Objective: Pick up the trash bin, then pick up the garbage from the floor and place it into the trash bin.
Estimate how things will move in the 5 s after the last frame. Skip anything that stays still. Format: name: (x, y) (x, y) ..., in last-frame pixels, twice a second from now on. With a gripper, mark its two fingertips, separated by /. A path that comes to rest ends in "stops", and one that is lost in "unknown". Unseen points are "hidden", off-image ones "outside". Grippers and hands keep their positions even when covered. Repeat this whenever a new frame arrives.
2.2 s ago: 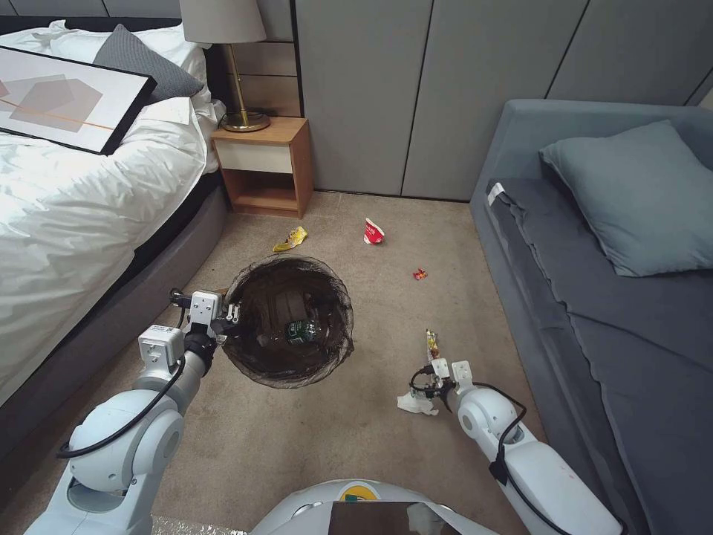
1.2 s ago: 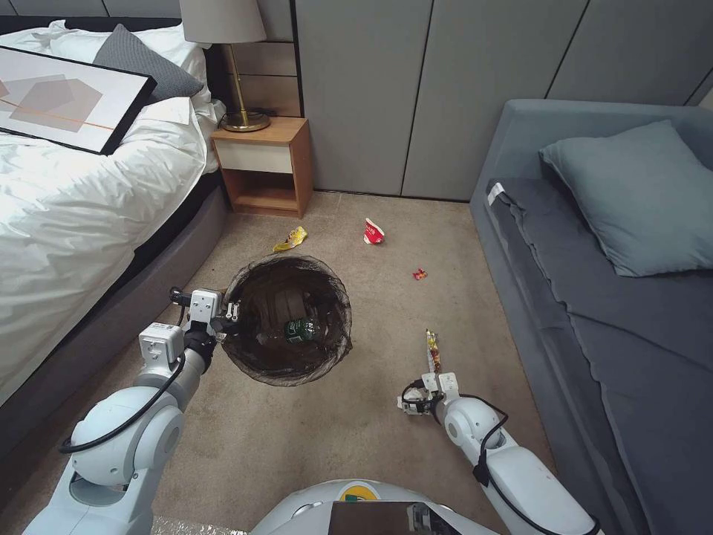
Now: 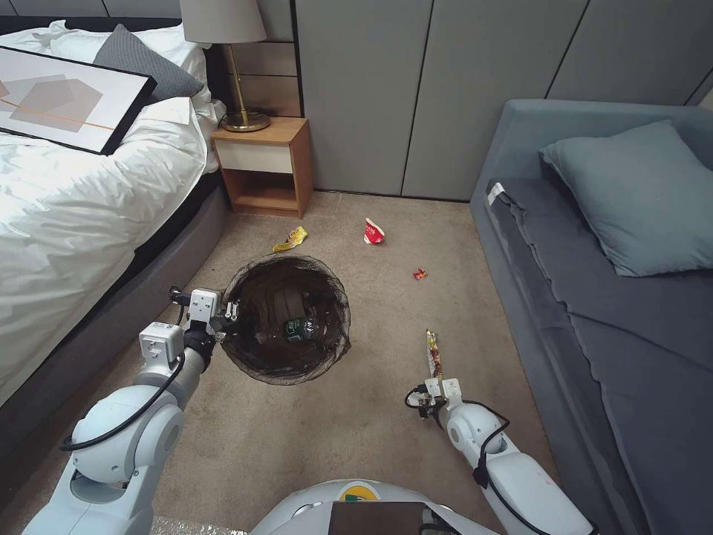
black lined trash bin: (285, 319) (284, 319) (284, 317) (282, 317) (279, 316) (277, 314) stops
crumpled white tissue: (421, 399) (425, 356) (422, 293) (397, 226) (362, 221) (324, 256) (286, 292) (281, 300) (280, 321) (280, 341) (281, 339)
robot's left gripper: (241, 285)/(241, 285) (239, 284)/(239, 284) (238, 280)/(238, 280) (239, 283)/(239, 283) (235, 283)/(236, 283) (230, 282)/(230, 282) stops
robot's right gripper: (420, 403)/(420, 403) (427, 369)/(427, 369) (431, 295)/(431, 295) (407, 236)/(406, 236) (368, 210)/(368, 210) (303, 252)/(303, 252) (298, 296)/(298, 296) (294, 306)/(293, 306) (296, 297)/(283, 304) (311, 280)/(277, 297) (413, 199)/(372, 211)

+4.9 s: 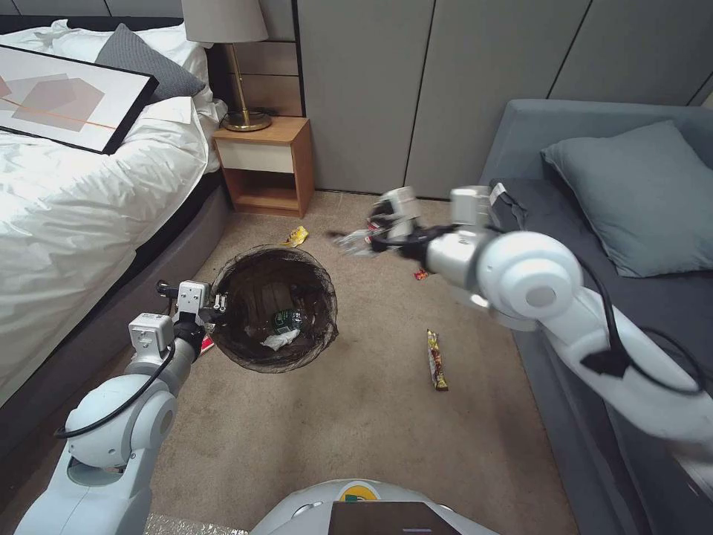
robot's right gripper: (375, 217)/(335, 229) (521, 227)/(468, 233) (533, 302)/(478, 297) (510, 331)/(461, 327) (458, 353)/(422, 350) (457, 368)/(423, 365) (460, 365)/(426, 364) (457, 362)/(425, 361) (458, 371)/(426, 369) (454, 373)/(425, 371) (449, 377)/(427, 375)

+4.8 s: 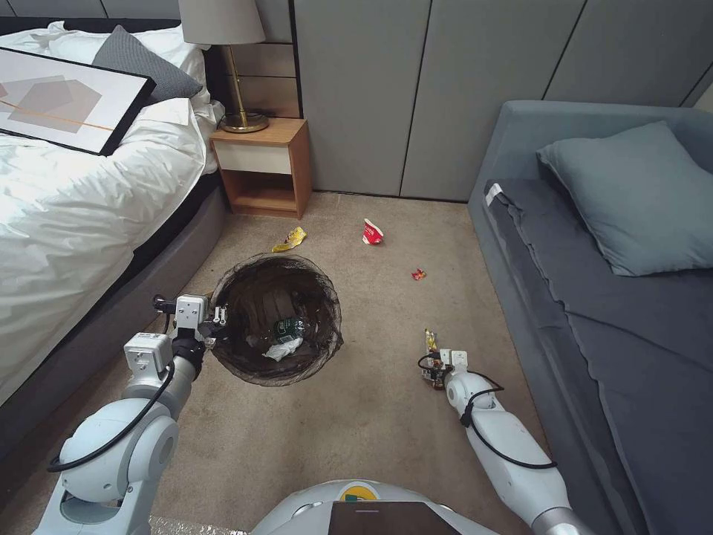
long yellow snack wrapper: (435, 360) (440, 361) (448, 358) (457, 318) (452, 261) (397, 213) (316, 215) (301, 243) (285, 270) (272, 295) (266, 312)
robot's right gripper: (450, 376)/(425, 374) (448, 376)/(431, 375) (451, 369)/(448, 369) (471, 340)/(471, 340) (455, 277)/(455, 277) (403, 230)/(403, 230) (330, 235)/(330, 235) (277, 284)/(277, 284) (281, 307)/(281, 307) (288, 302)/(277, 308) (291, 290)/(258, 307)

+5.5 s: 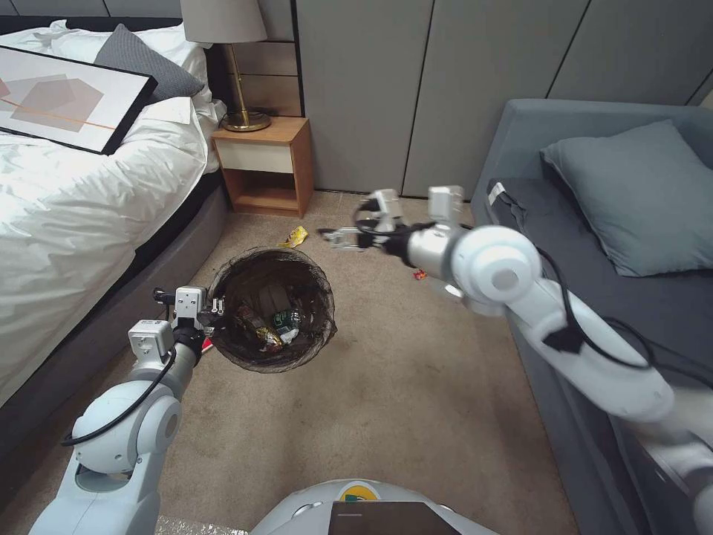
small red candy wrapper: (420, 274) (420, 274) (420, 274) (422, 277) (423, 280) (424, 283) (427, 291) (429, 301) (433, 313) (437, 324) (441, 339)
robot's right gripper: (353, 222)/(315, 230) (483, 225)/(440, 224) (522, 294)/(474, 288) (521, 316)/(471, 310) (512, 309)/(464, 304) (511, 306)/(463, 300) stops

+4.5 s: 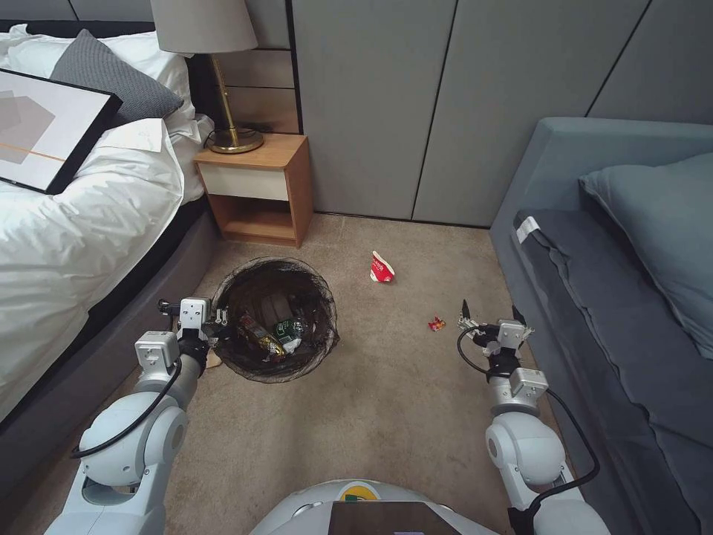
small red candy wrapper: (437, 324) (441, 339) (444, 356) (449, 373) (455, 392) (458, 403) (458, 403) (458, 403) (458, 403) (458, 403) hidden
robot's right gripper: (513, 307)/(466, 300) (514, 306)/(468, 299) (516, 305)/(469, 297) (518, 304)/(471, 296) (517, 304)/(470, 297) (513, 307)/(467, 300) (503, 312)/(460, 305) (477, 324)/(439, 319) (465, 340)/(429, 336) (454, 327)/(420, 328) (452, 359)/(418, 358)

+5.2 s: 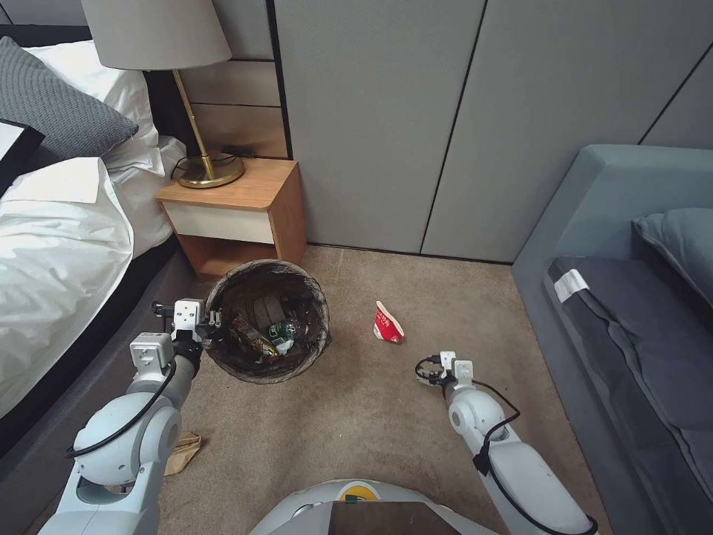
small red candy wrapper: hidden hidden hidden (458, 403) (458, 403) (458, 403) (458, 403) (458, 403) (459, 403) (460, 372) (462, 318)
robot's right gripper: (453, 368)/(419, 367) (460, 386)/(425, 384) (471, 397)/(434, 394) (470, 406)/(434, 402) (476, 410)/(439, 405) (477, 407)/(441, 401) (476, 411)/(441, 406) (470, 407)/(445, 403) (462, 406)/(456, 405) (462, 397)/(462, 397) (465, 333)/(465, 333)

